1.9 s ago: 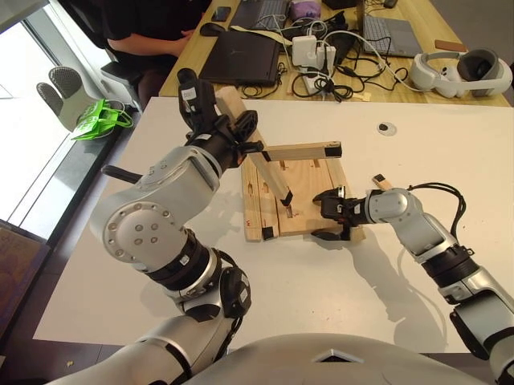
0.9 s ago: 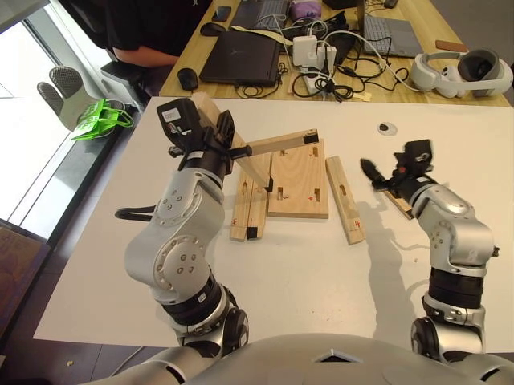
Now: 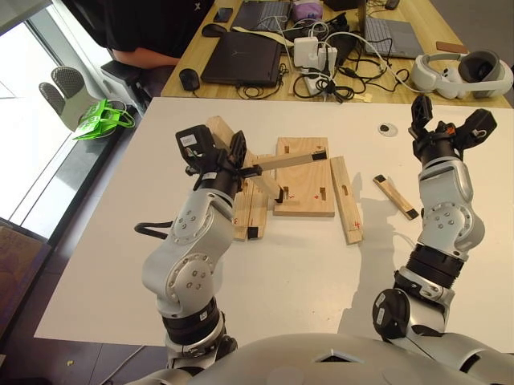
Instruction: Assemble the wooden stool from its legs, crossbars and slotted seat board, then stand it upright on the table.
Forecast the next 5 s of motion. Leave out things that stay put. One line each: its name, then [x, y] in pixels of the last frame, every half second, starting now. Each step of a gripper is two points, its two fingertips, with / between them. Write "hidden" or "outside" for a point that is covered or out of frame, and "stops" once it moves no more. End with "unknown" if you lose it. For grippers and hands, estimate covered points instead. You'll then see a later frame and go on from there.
wooden stool leg: [247, 160] [270, 155] [265, 155] [267, 158] [269, 161] [265, 163] stops
black-tipped wooden crossbar: [290, 160] [311, 154] [306, 152] [308, 159] [310, 165] [308, 171] stops
left gripper: [220, 134]/[241, 131] [244, 128]/[264, 124] [239, 128]/[259, 124] [247, 131]/[266, 128] [254, 133]/[273, 131] [233, 122]/[268, 119] [129, 105]/[173, 104] [202, 176]/[234, 178] [228, 202]/[251, 206] [227, 203]/[243, 207] [232, 204]/[247, 206]
right gripper: [421, 95]/[471, 120] [420, 92]/[470, 117] [422, 89]/[472, 114] [425, 88]/[476, 113] [429, 87]/[479, 112] [429, 87]/[479, 111] [441, 90]/[491, 114] [453, 93]/[503, 117] [452, 73]/[506, 94] [443, 87]/[497, 98] [435, 110]/[486, 121]

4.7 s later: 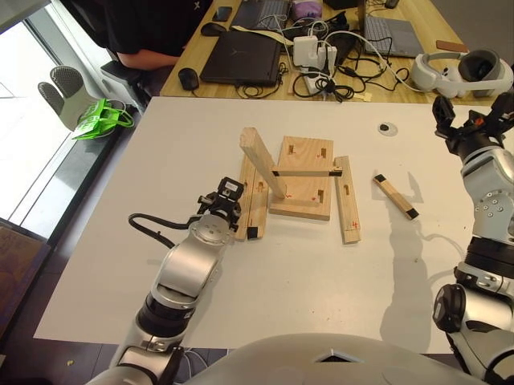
wooden stool leg marked 1: [259, 197] [259, 197] [259, 197] [263, 195] [262, 195] [259, 192] [255, 188] [251, 184] [211, 104] hidden [386, 2]
left gripper: [226, 203]/[239, 206] [235, 204]/[252, 206] [243, 205]/[264, 206] [250, 213]/[276, 217] [248, 212]/[274, 216] [244, 210]/[265, 214] [240, 208]/[257, 212] [236, 206]/[248, 210] [198, 147]/[214, 146] outside [316, 2]/[329, 0]
right gripper: [439, 97]/[493, 103] [432, 119]/[481, 132] [426, 140]/[469, 160] [428, 138]/[470, 160] [431, 138]/[473, 160] [434, 137]/[475, 160] [436, 137]/[477, 159] [438, 136]/[479, 159] [445, 106]/[493, 128] [432, 56]/[496, 55] [450, 33]/[504, 8]

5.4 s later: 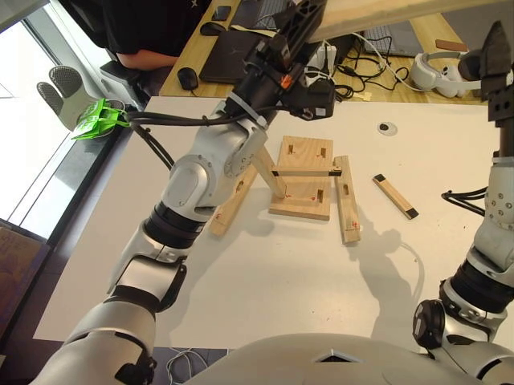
wooden stool leg: [264, 164] [264, 164] [264, 164] [264, 164] [264, 164] [264, 164] [264, 164] [265, 164] [268, 165] [275, 169] [281, 177]
black-tipped wooden crossbar: [308, 172] [308, 172] [308, 172] [308, 172] [308, 172] [308, 172] [308, 172] [308, 172] [311, 174] [318, 171] [319, 172]
wooden stool leg marked 1: [410, 6] [423, 34] [430, 59] [429, 61] [422, 92] [411, 141] [400, 190] [395, 172] [381, 181] [384, 170] [370, 161]
left gripper: [315, 6]/[328, 0] [343, 30]/[357, 20] [363, 41]/[377, 32] [360, 35]/[377, 26] [319, 46]/[341, 39] [251, 70]/[283, 65] [184, 94]/[224, 91] [206, 97]/[244, 95] [213, 99]/[251, 96] [208, 103]/[247, 100] [201, 105]/[239, 102]
right gripper: [497, 21]/[512, 16] [479, 47]/[498, 20] [503, 16]/[490, 38] [495, 26]/[486, 43] [476, 60]/[471, 75] [449, 112]/[449, 126] [422, 163]/[426, 176] [412, 144]/[416, 158] [395, 152]/[401, 166] [397, 141]/[403, 156] [372, 132]/[383, 136]

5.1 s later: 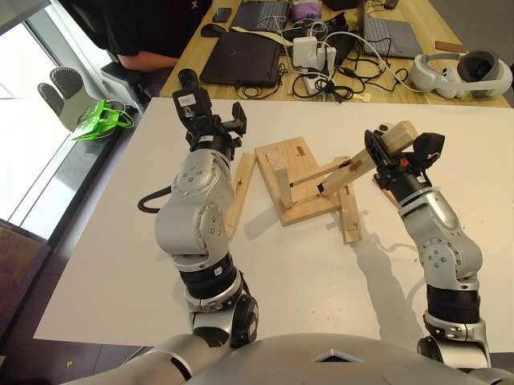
slotted wooden seat board: [296, 180] [296, 182] [295, 185] [297, 183] [298, 181] [299, 181] [299, 181] [299, 181] [299, 181] [299, 181] [285, 183]
wooden stool leg: [282, 178] [287, 182] [292, 185] [293, 182] [292, 182] [297, 183] [297, 183] [297, 183] [297, 183] [297, 183] [270, 184]
black-tipped wooden crossbar: [320, 172] [323, 173] [326, 173] [327, 171] [326, 171] [330, 170] [330, 170] [330, 170] [330, 170] [330, 170] [307, 174]
wooden stool leg marked 1: [367, 159] [364, 156] [360, 154] [362, 152] [362, 150] [363, 148] [363, 148] [363, 148] [363, 148] [363, 148] [343, 151]
left gripper: [199, 105]/[238, 103] [191, 108]/[230, 106] [183, 112]/[222, 109] [180, 113]/[218, 111] [179, 112]/[218, 110] [177, 111]/[216, 108] [173, 108]/[212, 104] [170, 104]/[210, 100] [188, 132]/[226, 129] [199, 186]/[235, 188] [239, 164]/[255, 165]
right gripper: [367, 131]/[379, 132] [360, 129]/[372, 129] [352, 127]/[365, 125] [351, 131]/[363, 131] [353, 130]/[366, 131] [400, 67]/[417, 68] [416, 38]/[435, 37] [320, 135]/[339, 130] [466, 55]/[480, 47] [389, 135]/[395, 128] [362, 144]/[367, 139]

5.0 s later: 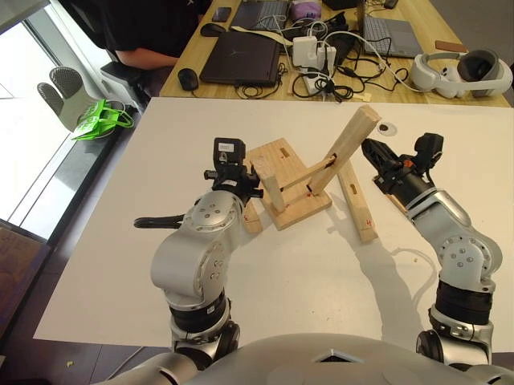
wooden stool leg: [270, 184] [271, 172] [271, 172] [271, 172] [275, 170] [269, 171] [255, 175] [243, 178] stops
black-tipped wooden crossbar: [307, 174] [306, 162] [307, 161] [307, 161] [309, 159] [304, 162] [295, 171] [288, 177] stops
wooden stool leg marked 1: [343, 151] [340, 140] [341, 140] [341, 140] [340, 138] [338, 143] [334, 154] [331, 162] stops
left gripper: [239, 164]/[255, 165] [237, 146]/[252, 146] [220, 138]/[236, 138] [228, 133]/[244, 133] [232, 130]/[248, 130] [220, 137]/[237, 136] [199, 148]/[217, 147] [184, 159]/[202, 157] [186, 164]/[204, 162] [175, 153]/[194, 151] [154, 153]/[174, 150]
right gripper: [362, 144]/[367, 139] [339, 143]/[343, 140] [398, 59]/[406, 55] [362, 105]/[368, 102] [348, 123]/[353, 121] [376, 108]/[382, 104] [423, 83]/[431, 78] [447, 80]/[456, 76] [388, 147]/[394, 146] [388, 127]/[394, 126] [405, 130]/[413, 129]

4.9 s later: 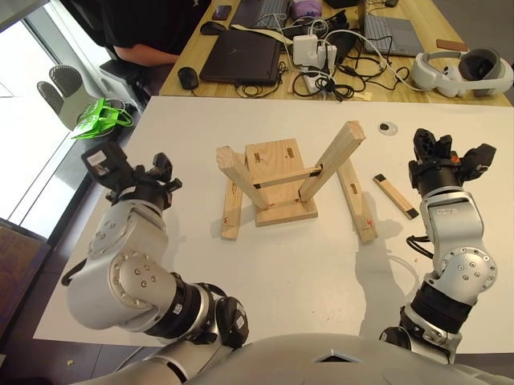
slotted wooden seat board: [279, 181] [279, 180] [279, 182] [279, 182] [279, 182] [279, 182] [279, 182] [279, 182] [279, 182] [280, 181] [290, 178]
wooden stool leg: [243, 178] [247, 180] [249, 181] [246, 181] [248, 182] [249, 181] [250, 181] [249, 180] [249, 180] [251, 179] [258, 177]
black-tipped wooden crossbar: [288, 177] [291, 176] [292, 178] [290, 179] [291, 182] [292, 179] [293, 178] [292, 177] [292, 176] [293, 175] [301, 175]
wooden stool leg marked 1: [331, 162] [334, 158] [335, 159] [333, 162] [333, 166] [333, 161] [334, 160] [333, 158] [333, 158] [334, 158] [344, 157]
left gripper: [141, 156]/[162, 153] [202, 139]/[220, 137] [206, 120]/[225, 118] [204, 115]/[224, 113] [208, 117]/[227, 114] [206, 122]/[225, 119] [201, 130]/[220, 127] [190, 134]/[208, 132] [194, 155]/[212, 153] [206, 170]/[225, 169] [227, 168]/[244, 169]
right gripper: [418, 130]/[426, 130] [357, 132]/[363, 127] [360, 41]/[365, 33] [337, 93]/[342, 88] [320, 132]/[324, 126] [351, 29]/[360, 26] [310, 131]/[318, 128] [341, 33]/[351, 32] [360, 81]/[367, 80] [360, 140]/[365, 137] [360, 136]/[366, 132]

